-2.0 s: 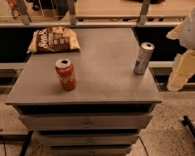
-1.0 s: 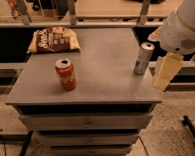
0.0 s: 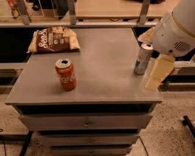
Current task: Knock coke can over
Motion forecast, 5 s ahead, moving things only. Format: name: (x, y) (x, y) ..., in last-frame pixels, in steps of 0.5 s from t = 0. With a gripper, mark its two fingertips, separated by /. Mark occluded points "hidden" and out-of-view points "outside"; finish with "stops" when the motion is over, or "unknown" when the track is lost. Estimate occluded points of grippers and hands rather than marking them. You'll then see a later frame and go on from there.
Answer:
robot gripper: (148, 91)/(139, 39) (125, 99)/(120, 44) (115, 99)/(113, 46) (107, 97)/(110, 48) (94, 95)/(106, 53) (91, 94)/(105, 52) (86, 96)/(101, 55) (79, 95)/(98, 57) (77, 94)/(97, 55) (76, 91)/(98, 55) (74, 90)/(97, 55)

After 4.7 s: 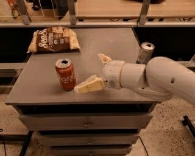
red coke can: (66, 75) (66, 75) (66, 75) (66, 75) (66, 75) (66, 75) (66, 75) (66, 74) (66, 73) (68, 73) (69, 66)
robot gripper: (75, 90)/(99, 55) (73, 91)/(96, 54) (69, 90)/(93, 53) (65, 89)/(89, 52) (61, 87)/(86, 51) (58, 88)/(82, 51) (55, 88)/(79, 51) (54, 86)/(74, 53) (54, 77)/(66, 58) (57, 76)/(68, 59) (58, 71)/(68, 54)

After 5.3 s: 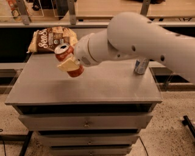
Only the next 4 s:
red coke can: (69, 60) (72, 61) (78, 65) (78, 66) (76, 67) (82, 66) (86, 66) (86, 69) (83, 78)
robot gripper: (58, 67)/(68, 50) (63, 68)/(71, 52) (72, 74)/(77, 58) (72, 75)/(77, 58) (72, 76)/(77, 60) (79, 77)/(82, 61) (84, 78)/(86, 61) (86, 80)/(87, 59) (86, 87)/(86, 54)

